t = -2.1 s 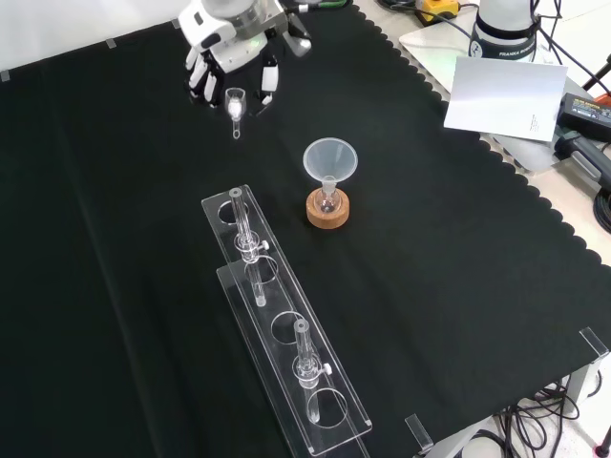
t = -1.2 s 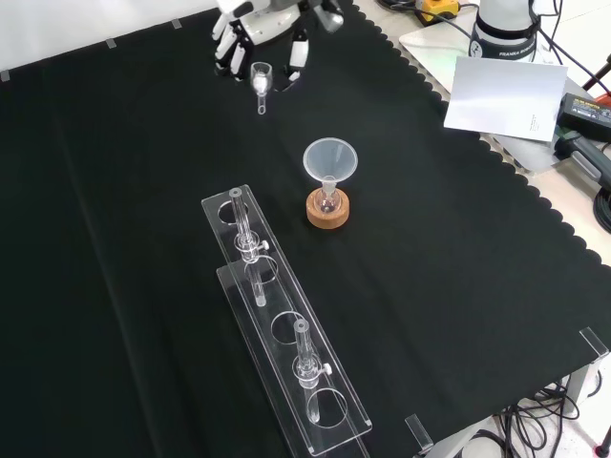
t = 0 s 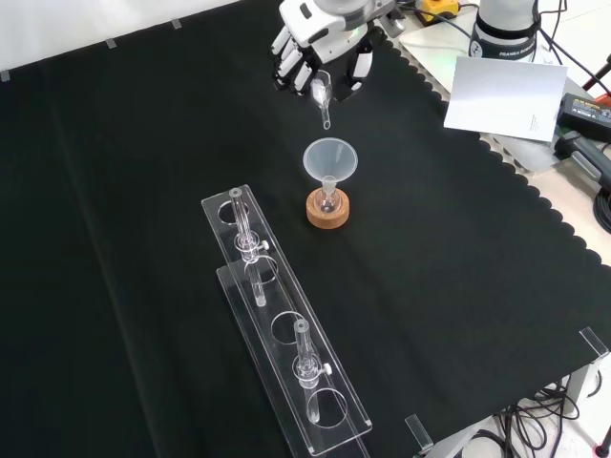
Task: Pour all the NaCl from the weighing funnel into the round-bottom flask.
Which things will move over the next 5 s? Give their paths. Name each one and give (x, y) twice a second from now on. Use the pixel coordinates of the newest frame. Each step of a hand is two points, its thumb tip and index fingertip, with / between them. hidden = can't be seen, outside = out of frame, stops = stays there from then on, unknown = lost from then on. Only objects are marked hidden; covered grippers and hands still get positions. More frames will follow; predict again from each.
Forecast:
glass weighing funnel: (322, 94) (324, 101) (324, 105) (323, 102) (323, 95) (320, 96) (325, 107) (328, 114) stops
five-fingered robot hand: (339, 95)/(305, 94) (341, 101)/(307, 101) (341, 105)/(307, 105) (340, 101)/(307, 101) (340, 94)/(306, 94) (338, 95)/(304, 94) (341, 104)/(308, 105) (344, 109)/(310, 112) stops

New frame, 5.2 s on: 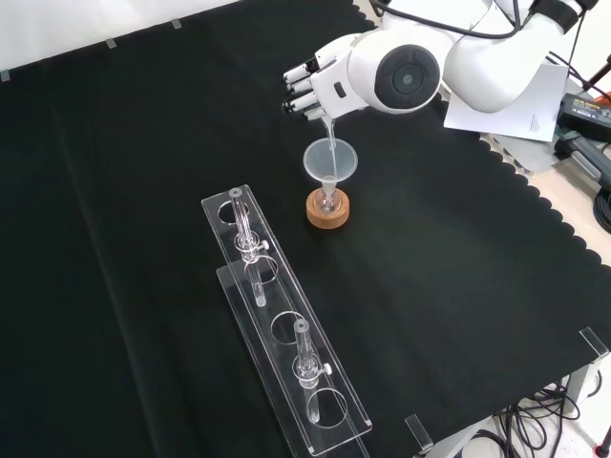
glass weighing funnel: (327, 115) (325, 114) (324, 114) (324, 118) (324, 120) (324, 119) (323, 118) (323, 116) (322, 113) (319, 107) (317, 97)
five-fingered robot hand: (342, 108)/(309, 114) (340, 107)/(307, 114) (339, 108)/(306, 114) (339, 110)/(306, 118) (339, 112)/(306, 120) (339, 111)/(306, 120) (339, 110)/(306, 118) (338, 109)/(306, 116) (337, 106)/(305, 113) (335, 101)/(302, 106) (334, 94)/(300, 94)

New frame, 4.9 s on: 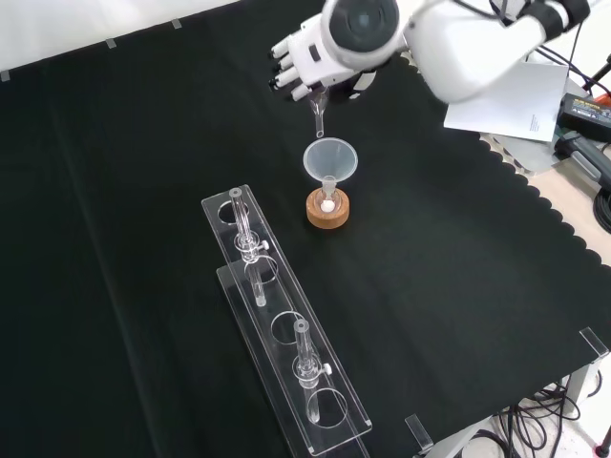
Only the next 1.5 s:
glass weighing funnel: (318, 101) (311, 82) (302, 62) (292, 49)
five-fingered robot hand: (335, 97)/(301, 97) (330, 81)/(295, 78) (321, 65)/(285, 57) (311, 53)/(274, 43)

